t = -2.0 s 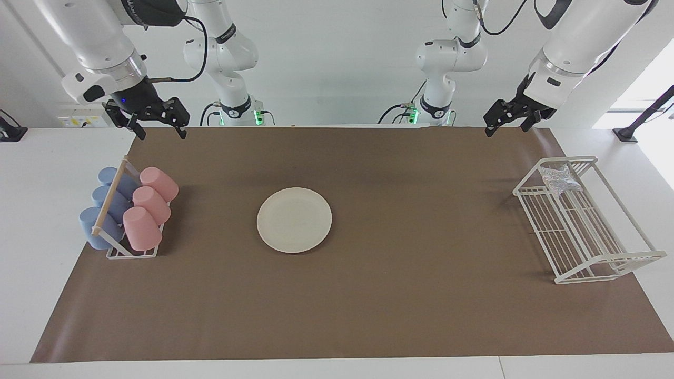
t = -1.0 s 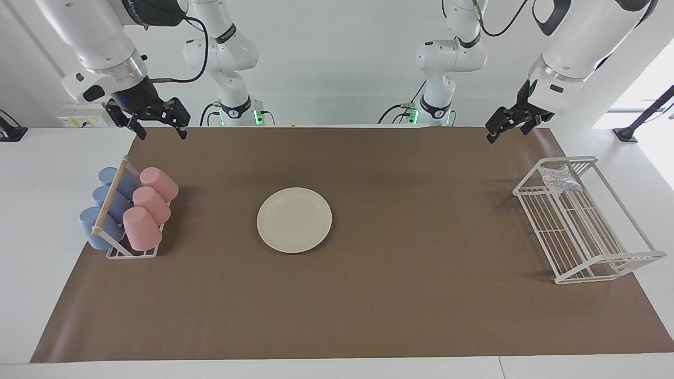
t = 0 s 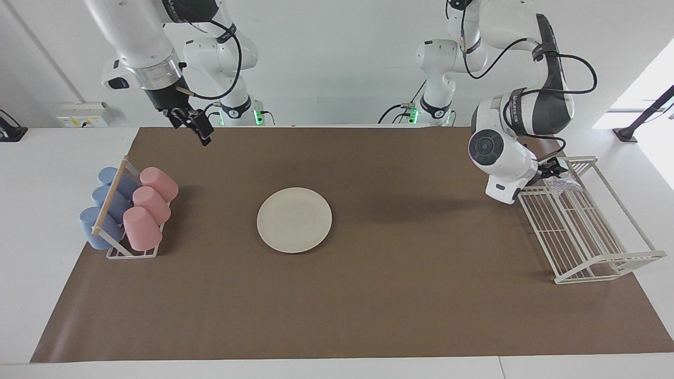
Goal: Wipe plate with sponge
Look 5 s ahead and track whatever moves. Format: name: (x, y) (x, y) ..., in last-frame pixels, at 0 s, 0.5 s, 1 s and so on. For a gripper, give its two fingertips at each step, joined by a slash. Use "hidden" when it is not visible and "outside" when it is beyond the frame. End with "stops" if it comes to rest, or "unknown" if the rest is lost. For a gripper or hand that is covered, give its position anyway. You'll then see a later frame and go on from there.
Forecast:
silver mesh sponge: (560, 180) (560, 180) (560, 180) (562, 182) (560, 182) (520, 172) (465, 161) (423, 152) (394, 131) (386, 121) (383, 117)
robot's left gripper: (526, 188)/(559, 175) (534, 188)/(567, 176) (535, 186)/(563, 174) (550, 176)/(554, 174) (552, 176)/(554, 175) (514, 163)/(516, 163) (467, 149)/(468, 149) (424, 139)/(424, 140) (408, 118)/(408, 119) (398, 109)/(398, 110) (397, 105)/(397, 106)
robot's right gripper: (189, 125)/(213, 143) (231, 112)/(245, 135) (236, 110)/(248, 134) (242, 108)/(251, 133) (249, 106)/(258, 131) (260, 106)/(267, 131) (296, 104)/(300, 128) (317, 100)/(319, 122) (361, 95)/(363, 114) (375, 97)/(377, 117) (371, 104)/(373, 122)

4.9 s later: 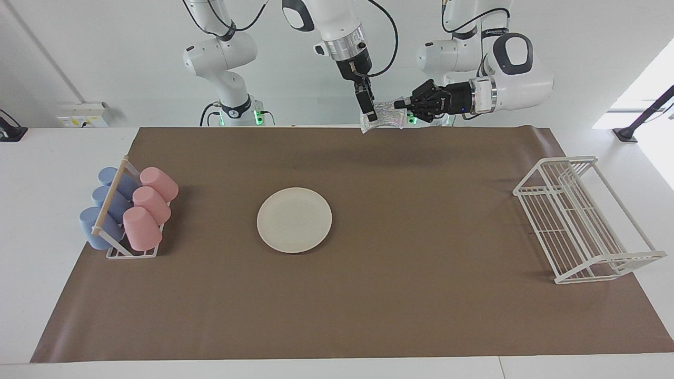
silver mesh sponge: (383, 117) (383, 116) (381, 116) (350, 151) (316, 198) (312, 209) (281, 221) (308, 212) (298, 217) (297, 218) (313, 211)
robot's left gripper: (397, 106)/(397, 107) (396, 104)/(396, 105) (397, 103)/(398, 107) (404, 97)/(410, 119) (424, 113)/(438, 129) (456, 130)/(479, 138) (481, 140)/(511, 140) (497, 134)/(529, 131) (500, 139)/(533, 136) stops
robot's right gripper: (371, 103)/(373, 121) (373, 113)/(374, 118) (374, 114)/(374, 116) (344, 150)/(344, 151) (304, 203)/(306, 204) (299, 216)/(300, 217) (269, 227)/(270, 228) (305, 215)/(306, 217) (288, 224)/(289, 225) (282, 226)/(283, 227) (306, 215)/(307, 217)

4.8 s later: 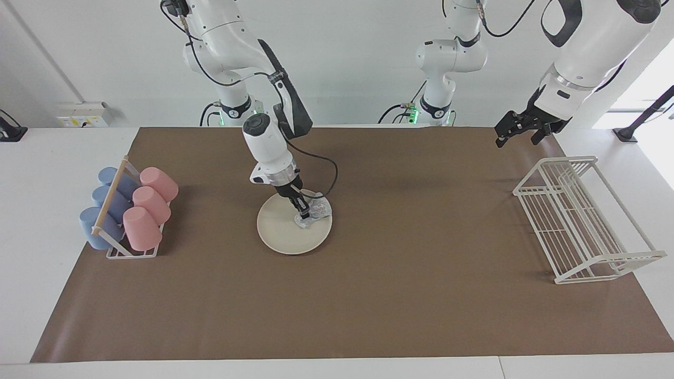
silver mesh sponge: (313, 212) (314, 210) (326, 199) (346, 180) (372, 157) (380, 153) (378, 154) (377, 155) (380, 157) (398, 163) (427, 168)
robot's left gripper: (501, 144)/(533, 141) (501, 144)/(533, 141) (501, 144)/(533, 141) (480, 141)/(504, 141) (446, 143)/(458, 147) (408, 150)/(415, 155) (392, 146)/(397, 151) (386, 150)/(386, 150) (388, 151)/(388, 151) (408, 156)/(409, 157) (439, 161)/(440, 161)
robot's right gripper: (304, 216)/(305, 218) (306, 215)/(307, 217) (320, 200)/(321, 202) (341, 170)/(342, 172) (360, 161)/(361, 164) (370, 154)/(371, 156) (368, 156)/(369, 158) (367, 157)/(368, 159) (362, 157)/(366, 164) (299, 157)/(317, 175) (200, 153)/(233, 163)

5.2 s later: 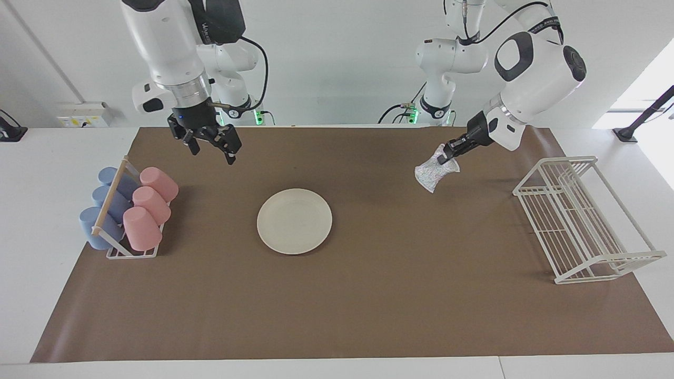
silver mesh sponge: (436, 168) (507, 168) (546, 171) (571, 181) (577, 187) (575, 194) (573, 197) stops
robot's left gripper: (453, 162)/(454, 162) (505, 158)/(507, 157) (548, 156)/(550, 155) (566, 168)/(568, 167) (565, 185)/(566, 184) (565, 190)/(566, 189) (563, 192)/(567, 190) (547, 201)/(571, 183) (542, 197)/(570, 173) (545, 172)/(572, 150) (512, 148)/(542, 138)
robot's right gripper: (183, 153)/(218, 160) (164, 146)/(203, 145) (159, 147)/(198, 145) (146, 145)/(185, 143) (144, 142)/(183, 143) (141, 141)/(180, 141) (144, 142)/(183, 142) (149, 145)/(187, 145) stops

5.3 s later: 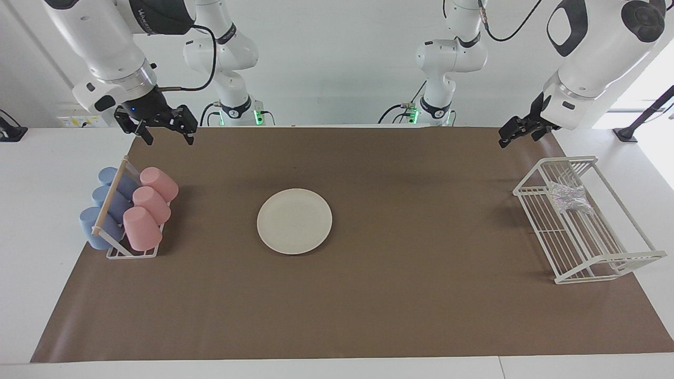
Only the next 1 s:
robot's left gripper: (499, 141)/(530, 136) (502, 127)/(533, 123) (497, 134)/(529, 130)

